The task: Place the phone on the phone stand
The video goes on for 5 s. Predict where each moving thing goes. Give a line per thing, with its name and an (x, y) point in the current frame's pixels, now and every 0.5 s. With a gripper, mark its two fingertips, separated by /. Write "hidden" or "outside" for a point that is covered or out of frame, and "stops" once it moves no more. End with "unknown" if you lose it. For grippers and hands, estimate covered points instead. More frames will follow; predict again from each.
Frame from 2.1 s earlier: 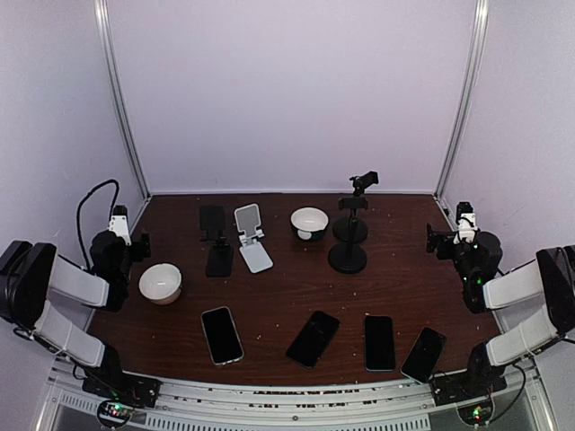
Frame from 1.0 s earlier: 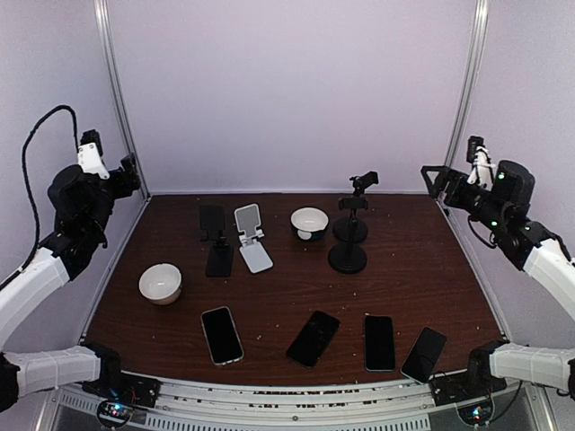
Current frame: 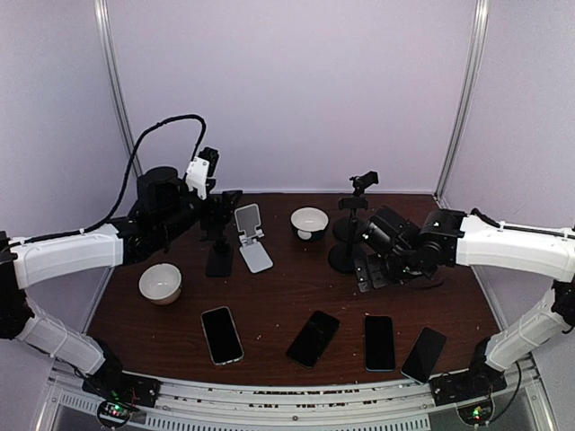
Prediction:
black phone: (313, 339) (313, 339) (313, 339) (308, 336) (298, 330) (298, 330) (298, 330) (300, 330) (319, 324) (328, 321) (328, 320)
left gripper: (241, 192)/(226, 196) (258, 224)/(243, 242) (275, 257)/(260, 289) (287, 279)/(271, 318) (280, 278)/(264, 310) (237, 245)/(225, 270) (226, 234)/(216, 257) stops
right gripper: (361, 291)/(379, 286) (348, 308)/(366, 310) (335, 325)/(352, 334) (320, 325)/(335, 338) (301, 305)/(315, 315) (287, 327)/(313, 316) (269, 342)/(316, 325) (278, 342)/(317, 329) (302, 332)/(336, 321) (311, 326)/(345, 316) (312, 324)/(345, 314)

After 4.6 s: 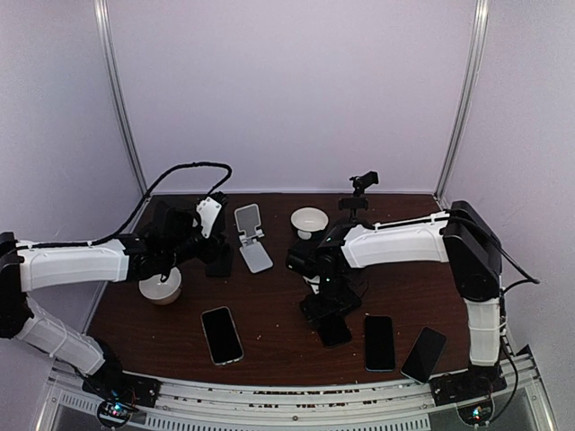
black phone: (328, 321) (329, 319) (328, 309) (327, 290) (326, 277) (327, 270) (327, 270) (327, 272) (328, 276) (328, 278) (331, 268)
white folding phone stand: (253, 238) (253, 238) (253, 238) (253, 238) (253, 238) (253, 238) (253, 238) (253, 238) (253, 238) (255, 239) (265, 243)
left gripper: (229, 239)/(217, 261) (229, 234)/(218, 257) (235, 215)/(222, 236) (246, 201)/(229, 215) (249, 208)/(233, 214) (247, 211)/(233, 215) (247, 202)/(229, 207) (248, 201)/(229, 205) (250, 217)/(238, 219) (251, 214)/(243, 217) (259, 213)/(254, 217)
right gripper: (311, 324)/(345, 315) (313, 324)/(346, 314) (316, 318)/(346, 307) (319, 301)/(345, 294) (317, 287)/(344, 283) (316, 279)/(344, 277) (316, 279)/(344, 277) (316, 281)/(344, 278) (317, 285)/(345, 282) (317, 287)/(345, 284) (319, 277)/(348, 275)

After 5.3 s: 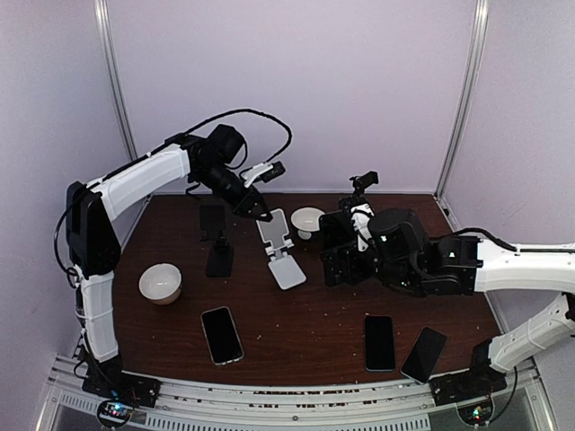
black phone: (338, 247) (333, 239) (317, 233) (300, 227) (288, 228) (288, 234) (290, 234) (295, 235) stops
white folding phone stand: (280, 249) (294, 258) stops
left gripper: (271, 216)/(267, 221) (289, 226)/(285, 231) (276, 213)/(268, 222) (255, 195)/(242, 209) (241, 185)/(226, 202) stops
right gripper: (323, 259)/(353, 256) (316, 250)/(347, 248) (300, 243)/(332, 241) (283, 237)/(315, 235) (270, 237)/(304, 234) (269, 243)/(304, 240) (270, 243)/(306, 241) (275, 244)/(311, 242) (274, 246)/(316, 242) (275, 248)/(326, 242) (297, 252)/(333, 255)

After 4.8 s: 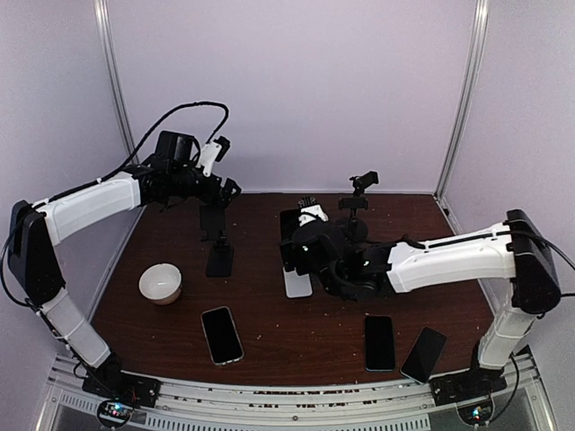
black folding phone stand: (217, 241) (217, 241) (217, 241) (217, 241) (217, 241) (217, 241) (219, 240) (227, 239) (237, 239) (242, 252) (243, 257)
left gripper: (240, 189)/(224, 207) (236, 185)/(219, 203) (225, 188)/(207, 205) (213, 204)/(202, 215) (206, 214)/(200, 220) (209, 214)/(204, 219) (210, 213)/(207, 216) (216, 213)/(214, 216) (225, 212)/(224, 215) (230, 225)/(229, 227) (232, 231)/(230, 234)
right gripper: (281, 246)/(329, 242) (326, 266)/(346, 275) (357, 285)/(374, 282) (356, 288)/(373, 284) (356, 289)/(373, 286) (356, 290)/(373, 286) (360, 296)/(378, 292) (369, 328)/(398, 322) (359, 338)/(409, 333) (360, 344)/(410, 338) (361, 343)/(399, 338)

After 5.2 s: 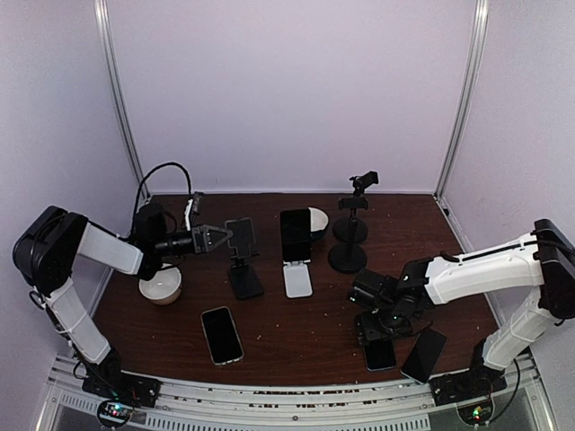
blue-edged phone: (377, 342) (341, 299) (271, 248) (223, 226) (227, 224) (228, 223) (229, 222) (230, 232) stops
left gripper: (232, 233)/(230, 235) (233, 236)/(231, 240) (232, 238)/(231, 242) (232, 238)/(230, 242) (231, 237)/(229, 245) (224, 232)/(219, 249) (204, 222)/(193, 244) (202, 228)/(189, 249) stops
right gripper: (361, 342)/(394, 338) (327, 303)/(358, 298) (257, 255)/(289, 251) (206, 236)/(241, 233) (208, 233)/(245, 230) (209, 232)/(246, 228) (208, 231)/(247, 228) (209, 243)/(250, 237) (213, 244)/(252, 238) stops

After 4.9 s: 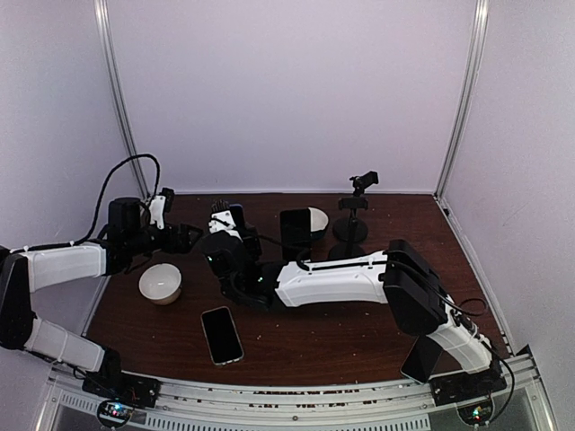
black round-base phone stand: (349, 237) (349, 237) (349, 237) (349, 237) (349, 237) (349, 237) (349, 237) (348, 237) (348, 247) (345, 267) (335, 276)
left gripper: (203, 230)/(189, 250) (200, 227)/(187, 247) (197, 224)/(185, 245) (201, 210)/(188, 232) (221, 192)/(206, 215) (238, 197)/(222, 219) (239, 198)/(222, 220) (240, 199)/(222, 222) (249, 204)/(228, 225) (276, 216)/(249, 235) (305, 234)/(277, 252)
right gripper: (210, 245)/(257, 238) (213, 228)/(251, 229) (215, 210)/(245, 221) (272, 188)/(287, 208) (360, 175)/(364, 201) (353, 184)/(361, 211) (351, 188)/(357, 212) (352, 194)/(357, 212) (354, 208)/(359, 220) (355, 227)/(361, 238) (348, 235)/(353, 249)

